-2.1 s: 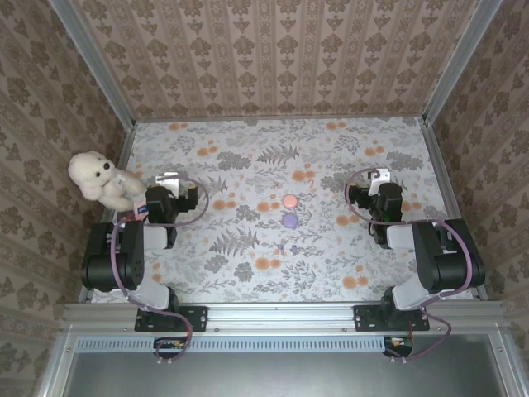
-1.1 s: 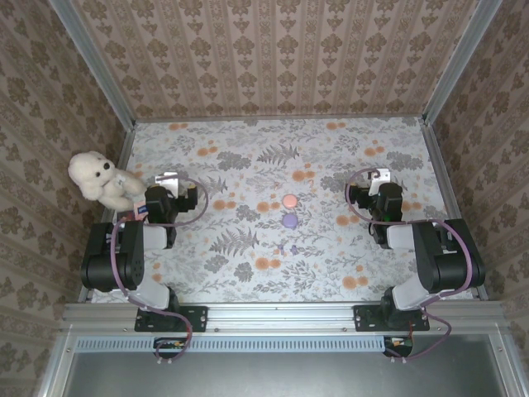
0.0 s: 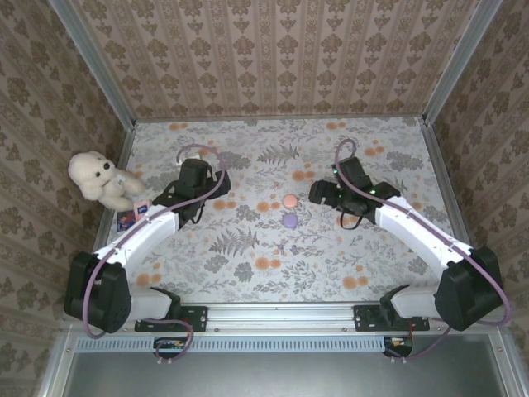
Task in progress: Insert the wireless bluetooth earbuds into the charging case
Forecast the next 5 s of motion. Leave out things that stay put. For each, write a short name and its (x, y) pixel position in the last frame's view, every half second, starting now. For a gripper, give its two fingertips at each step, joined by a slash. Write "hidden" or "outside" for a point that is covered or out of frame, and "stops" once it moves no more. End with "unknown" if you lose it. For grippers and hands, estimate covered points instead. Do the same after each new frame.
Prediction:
robot's left gripper: (193, 186)/(221, 178) (193, 198)/(218, 184) (196, 200)/(220, 185) (196, 201)/(220, 186) (194, 204)/(217, 188) stops
robot's right gripper: (316, 194)/(342, 202) (287, 211)/(312, 220) (280, 215)/(303, 223) (281, 218)/(300, 224) (282, 221)/(298, 224) (281, 224)/(302, 225) (277, 216)/(298, 218) (280, 219)/(299, 221) stops

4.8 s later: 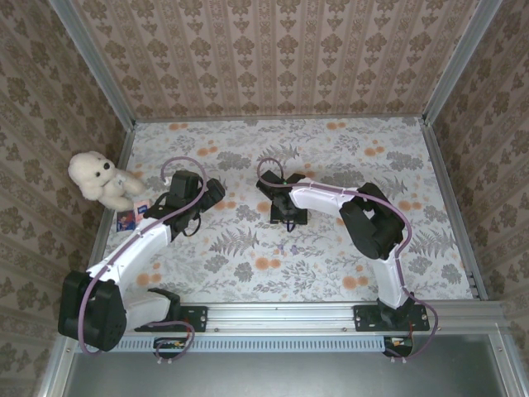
purple charging case: (290, 221) (290, 221) (285, 217) (272, 199) (267, 198) (264, 197) (264, 196) (264, 195) (264, 194) (257, 191) (251, 187)
robot's left gripper: (193, 205)/(216, 189) (193, 205)/(216, 188) (202, 206)/(223, 192) (225, 203)/(241, 194) (244, 208)/(256, 203) (253, 204)/(263, 199) (255, 200)/(263, 196) (258, 197)/(264, 194) (261, 195)/(263, 193) (253, 194)/(255, 193) (249, 188)/(251, 187)
robot's right gripper: (281, 220)/(299, 220) (283, 219)/(297, 220) (279, 215)/(292, 219) (269, 194)/(279, 202) (263, 191)/(272, 200) (261, 191)/(269, 201) (260, 190)/(268, 200) (260, 189)/(268, 199) (261, 188)/(268, 198) (263, 179)/(277, 197) (271, 186)/(287, 196)

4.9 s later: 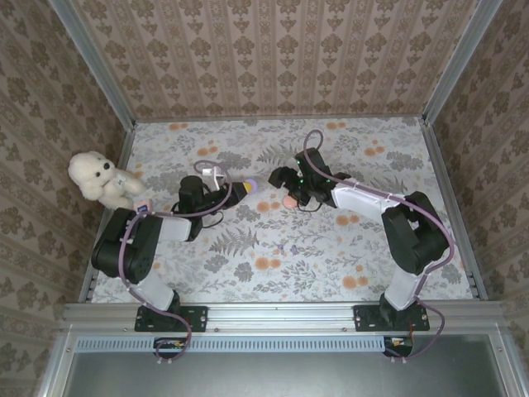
purple charging case: (250, 186) (254, 189) (256, 187) (258, 185) (261, 183) (264, 180) (266, 179) (267, 179) (268, 180) (270, 179) (272, 175)
robot's left gripper: (248, 188)/(249, 187) (251, 190)/(253, 189) (254, 189)/(256, 188) (257, 187)/(258, 186) (258, 186)/(259, 185) (262, 181)/(262, 181) (265, 181)/(266, 181) (266, 182)/(267, 181) (267, 182)/(268, 181) (270, 185)/(271, 184) (269, 187)/(275, 186)
robot's right gripper: (272, 182)/(288, 194) (263, 182)/(277, 187) (259, 187)/(272, 191) (269, 190)/(281, 196) (276, 193)/(286, 198) (273, 181)/(280, 185) (272, 181)/(279, 184) (273, 180)/(277, 183) (274, 182)/(276, 183) (278, 185)/(278, 185) (279, 178)/(279, 178)

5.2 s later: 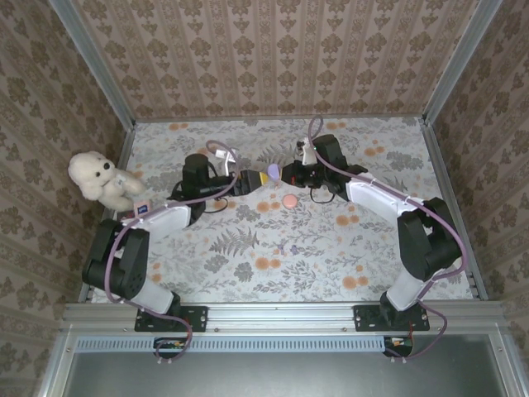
purple charging case: (273, 173) (275, 172) (274, 175) (272, 177) (271, 179) (270, 179) (269, 179) (268, 180) (261, 174) (255, 168) (255, 170)
robot's left gripper: (257, 181)/(267, 179) (242, 163)/(256, 164) (254, 173)/(262, 173) (262, 181)/(269, 181) (264, 179)/(269, 179) (265, 183)/(269, 182) (266, 182)/(269, 181) (267, 181)/(268, 181) (255, 175)/(257, 175) (247, 166)/(250, 166) (251, 179)/(255, 181)
robot's right gripper: (280, 176)/(281, 176) (284, 173)/(284, 173) (279, 177)/(279, 176) (276, 178)/(277, 178) (276, 178)/(277, 178) (275, 178)/(276, 178) (274, 178)/(275, 178) (274, 179)/(276, 178) (280, 184)/(294, 180) (288, 198)/(307, 198) (290, 224)/(309, 223)

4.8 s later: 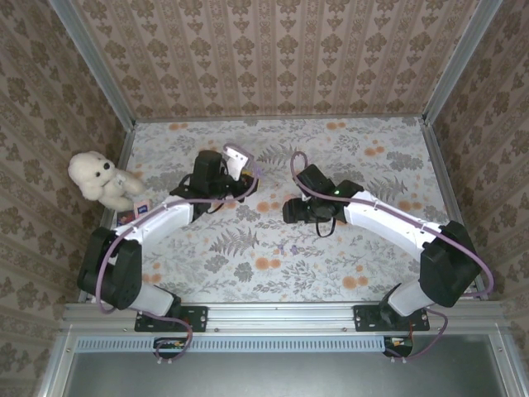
purple charging case: (255, 171) (254, 167) (251, 159) (247, 152) (243, 149) (239, 148) stops
robot's left gripper: (254, 178)/(257, 180) (252, 170)/(256, 173) (249, 160)/(252, 164) (246, 156)/(249, 159) (242, 153)/(245, 157) (238, 152)/(242, 155) stops
robot's right gripper: (289, 215)/(308, 214) (290, 223)/(309, 223) (282, 229)/(300, 229) (279, 232)/(296, 231) (275, 240)/(289, 238) (272, 245)/(285, 242) (274, 250)/(285, 247) (276, 249)/(285, 247) (276, 249)/(285, 247) (278, 248)/(283, 247) (283, 247)/(287, 247)

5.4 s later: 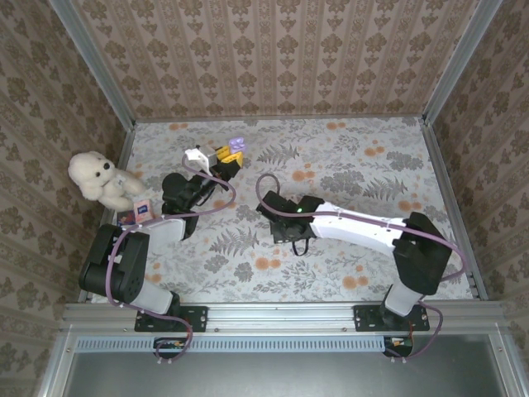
purple charging case: (237, 145) (248, 148) (271, 148) (277, 144) stops
robot's left gripper: (236, 149)/(239, 153) (246, 150)/(249, 154) (271, 154)/(273, 158) (277, 147)/(280, 152) stops
robot's right gripper: (283, 232)/(287, 232) (296, 176)/(301, 176) (295, 137)/(300, 136) (287, 137)/(291, 136) (282, 137)/(286, 136) (283, 141)/(287, 141) (284, 141)/(288, 140) (285, 139)/(288, 139) (283, 141)/(286, 140) (283, 142)/(286, 141) (278, 143)/(281, 142)

